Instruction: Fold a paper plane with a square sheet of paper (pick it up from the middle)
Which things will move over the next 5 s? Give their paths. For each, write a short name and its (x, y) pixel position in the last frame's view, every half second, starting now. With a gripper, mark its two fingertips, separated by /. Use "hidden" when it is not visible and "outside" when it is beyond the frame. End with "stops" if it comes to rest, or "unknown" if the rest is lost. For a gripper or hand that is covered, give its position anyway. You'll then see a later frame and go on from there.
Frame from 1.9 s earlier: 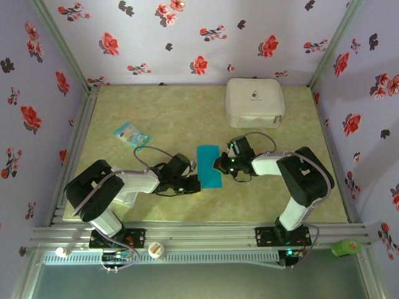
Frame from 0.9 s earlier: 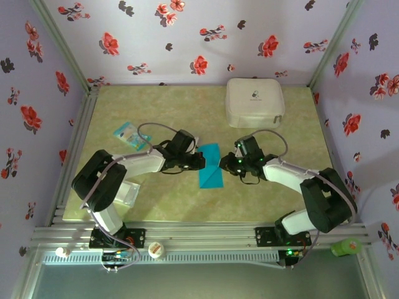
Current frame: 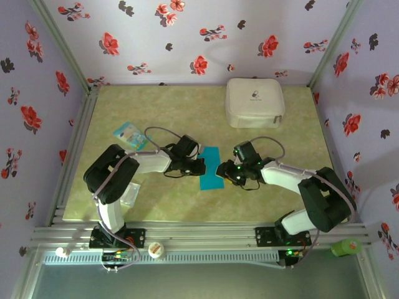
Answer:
blue paper sheet: (211, 168) (211, 168) (210, 168) (210, 168) (210, 167) (210, 167) (210, 166) (222, 165) (235, 164) (228, 167) (219, 169)
robot's left gripper: (205, 172)/(205, 172) (205, 172)/(205, 172) (205, 172)/(205, 172) (205, 172)/(205, 172) (205, 172)/(205, 172) (205, 172)/(205, 172) (205, 170)/(206, 170) (189, 153)/(194, 152) (174, 150)/(180, 149) (162, 149)/(167, 147) (159, 151)/(166, 149)
robot's right gripper: (218, 174)/(225, 178) (217, 178)/(224, 182) (212, 172)/(219, 177) (214, 165)/(221, 169) (212, 163)/(218, 167) (213, 160)/(218, 164) (216, 162)/(216, 163) (236, 151)/(236, 151) (249, 154)/(249, 154) (222, 161)/(223, 161) (199, 170)/(209, 168)

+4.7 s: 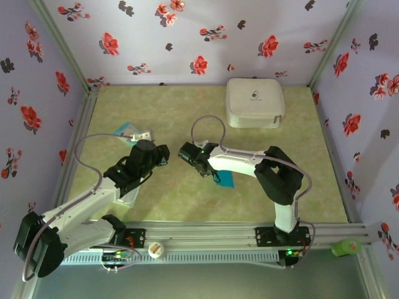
blue paper sheet: (221, 169) (219, 169) (219, 168) (219, 168) (216, 166) (215, 166) (215, 166) (215, 167) (215, 167) (212, 165) (211, 165)
robot's left gripper: (160, 149)/(165, 147) (166, 154)/(172, 153) (185, 155)/(190, 154) (191, 159)/(196, 158) (198, 162)/(203, 161) (202, 167)/(206, 165) (203, 167)/(207, 165) (203, 168)/(206, 167) (205, 167)/(205, 167) (203, 164)/(203, 164) (201, 165)/(201, 165)
robot's right gripper: (213, 165)/(215, 164) (211, 162)/(219, 163) (224, 166)/(225, 166) (226, 171)/(226, 171) (221, 170)/(222, 170) (221, 169)/(221, 170) (221, 169)/(221, 170) (221, 169)/(221, 170) (220, 168)/(221, 170) (224, 164)/(229, 167) (207, 186)/(214, 178)

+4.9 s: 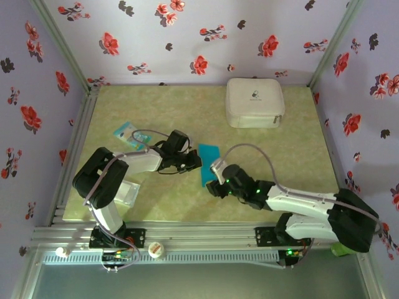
robot's left gripper: (201, 165)/(202, 165) (201, 165)/(201, 165) (201, 165)/(201, 165) (201, 165)/(201, 165) (201, 165)/(201, 165) (199, 165)/(202, 163) (187, 153)/(191, 151) (199, 146)/(203, 144) (203, 158)/(205, 158) stops
robot's right gripper: (209, 182)/(217, 176) (204, 189)/(210, 178) (205, 189)/(210, 179) (206, 184)/(209, 178) (208, 182)/(210, 179) (208, 183)/(208, 182) (203, 180)/(203, 180) (201, 180)/(201, 180) (201, 183)/(201, 183) (204, 180)/(204, 180) (209, 178)/(209, 178)

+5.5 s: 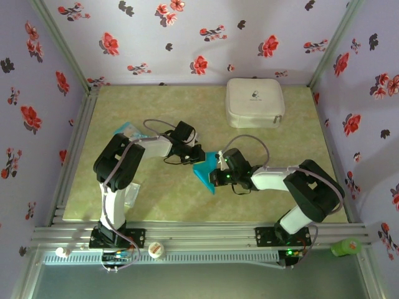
robot's left gripper: (204, 161)/(205, 160) (204, 161)/(205, 160) (204, 161)/(205, 160) (204, 161)/(205, 161) (203, 155)/(206, 155) (204, 166)/(204, 166) (207, 170)/(208, 170) (206, 174)/(206, 174) (203, 177)/(203, 177) stops
robot's right gripper: (211, 177)/(211, 177) (212, 177)/(212, 177) (212, 177)/(212, 177) (213, 177)/(213, 177) (213, 177)/(213, 177) (212, 177)/(212, 177) (212, 177)/(212, 177) (212, 177)/(212, 177) (212, 177)/(212, 177) (212, 171)/(219, 171) (208, 181)/(208, 181)

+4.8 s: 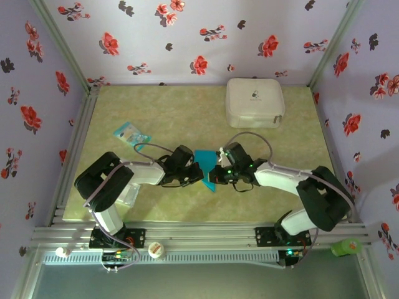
robot's right gripper: (210, 178)/(210, 178) (205, 180)/(205, 180) (206, 184)/(206, 184) (208, 186)/(208, 186) (209, 188)/(209, 188) (211, 190)/(211, 190) (216, 193)/(216, 193) (210, 186)/(210, 186) stops

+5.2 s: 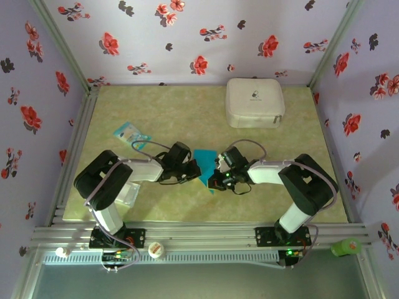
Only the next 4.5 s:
robot's left gripper: (200, 174)/(200, 174) (195, 170)/(195, 170) (190, 164)/(190, 164) (198, 170)/(198, 170) stops
robot's right gripper: (209, 187)/(209, 187) (209, 186)/(209, 186) (209, 186)/(209, 186) (209, 186)/(209, 186) (205, 181)/(205, 181) (204, 181)/(204, 181) (200, 178)/(200, 178) (201, 181)/(201, 181) (209, 188)/(210, 188) (218, 192)/(218, 193)

